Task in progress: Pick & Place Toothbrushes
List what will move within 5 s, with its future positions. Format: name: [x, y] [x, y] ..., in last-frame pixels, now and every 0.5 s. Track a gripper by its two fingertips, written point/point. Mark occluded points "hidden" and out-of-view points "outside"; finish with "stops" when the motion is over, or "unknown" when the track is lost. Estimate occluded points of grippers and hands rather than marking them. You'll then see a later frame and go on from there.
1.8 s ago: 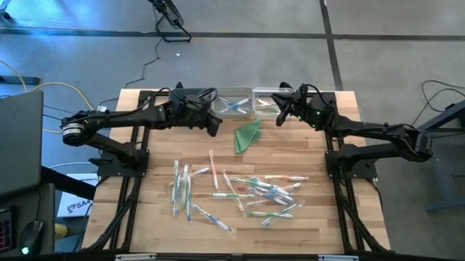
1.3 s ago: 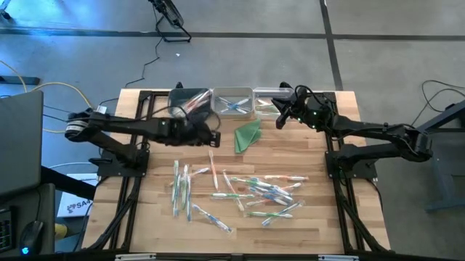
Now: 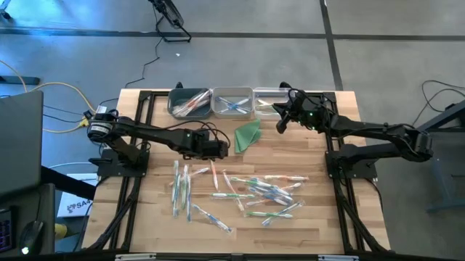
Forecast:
orange wrapped toothbrush: [214, 170] [214, 170] [214, 170] [214, 172] [215, 173] [214, 173] [215, 171] [217, 169] [219, 155] [214, 144] [213, 131]
robot's left gripper: [210, 152]/[214, 151] [205, 153]/[211, 152] [208, 149]/[214, 148] [210, 158]/[215, 156] [209, 158]/[215, 157] [210, 158]/[215, 157] [217, 156]/[219, 156] [218, 153]/[219, 153] [223, 139]/[223, 139] [222, 124]/[222, 124] [223, 111]/[223, 111]

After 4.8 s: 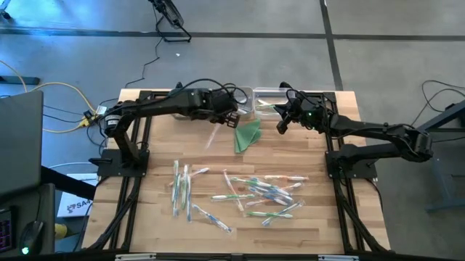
orange wrapped toothbrush: [214, 133] [211, 128] [198, 117] [188, 109] stops
robot's left gripper: [222, 115]/[222, 115] [221, 109]/[221, 109] [208, 101]/[209, 101] [200, 97]/[200, 98] [200, 90]/[200, 90] [204, 90]/[204, 90] [204, 93]/[204, 93] [202, 90]/[204, 96] [205, 87]/[208, 94] [211, 88]/[213, 93] [210, 94]/[210, 94]
robot's right gripper: [274, 107]/[275, 106] [274, 107]/[275, 106] [274, 107]/[275, 106] [272, 102]/[273, 101] [276, 96]/[277, 95] stops

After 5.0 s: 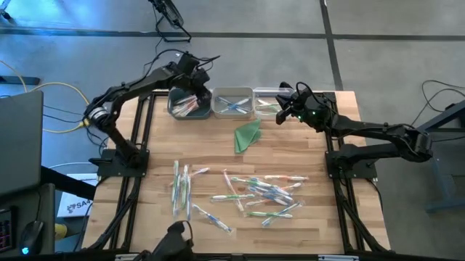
robot's left gripper: [210, 94]/[210, 94] [206, 103]/[206, 103] [205, 127]/[205, 127] [190, 151]/[190, 151] [173, 164]/[173, 164] [170, 166]/[172, 166] [168, 168]/[174, 169] [169, 165]/[176, 165] [172, 164]/[180, 163] [172, 165]/[179, 163] [175, 162]/[177, 162]

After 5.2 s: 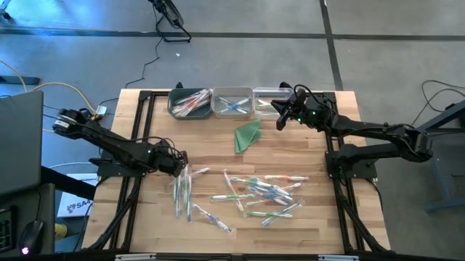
green wrapped toothbrush: [176, 182] [171, 176] [177, 156] [179, 141] [183, 125] [196, 110] [215, 103] [225, 100] stops
robot's left gripper: [176, 162]/[176, 162] [172, 158]/[173, 158] [178, 131]/[178, 131] [180, 116]/[180, 116] [176, 102]/[176, 102] [198, 91]/[198, 91] [218, 87]/[218, 87] [230, 85]/[230, 86] stops
robot's right gripper: [271, 103]/[272, 101] [271, 102]/[272, 101] [271, 101]/[272, 100] [271, 98]/[271, 97] [271, 96]/[271, 94] [271, 95]/[272, 94] [268, 97]/[268, 96] [248, 105]/[251, 98] [229, 109]/[231, 101] [226, 111]/[227, 103] [226, 106]/[227, 104]

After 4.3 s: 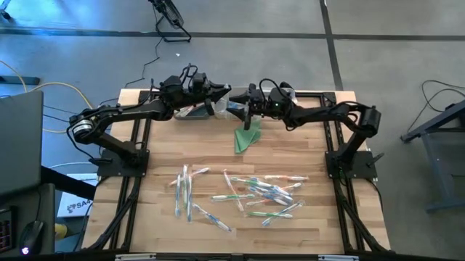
green wrapped toothbrush: [225, 101] [226, 101] [226, 101] [226, 100] [227, 99] [233, 96] [256, 84] [261, 89] [265, 94] [269, 99] [270, 100]
robot's left gripper: [231, 87]/[231, 88] [230, 87]/[231, 88] [230, 87]/[231, 88] [229, 84]/[231, 91] [229, 89]/[232, 95] [228, 90]/[231, 97] [211, 87]/[216, 95] [201, 94]/[205, 102] stops
robot's right gripper: [227, 109]/[228, 100] [226, 108]/[227, 103] [226, 106]/[227, 105] [226, 106]/[227, 106] [228, 102]/[228, 101] [235, 99]/[235, 99] [257, 87]/[258, 86] [271, 89]/[271, 89] [273, 96]/[274, 96] stops

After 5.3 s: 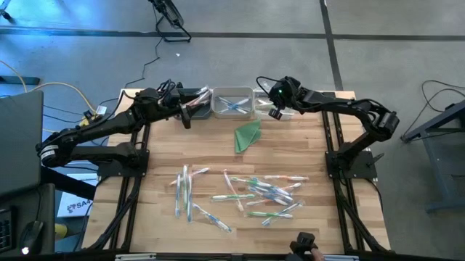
robot's right gripper: [275, 98]/[276, 96] [275, 97]/[278, 92] [264, 93]/[266, 90] [251, 96]/[252, 94] [252, 95]/[252, 93] [254, 82]/[255, 79] [262, 105]/[263, 102] [280, 139]/[280, 137] [281, 155]/[281, 149] [284, 174]/[285, 168] [286, 179]/[286, 173]

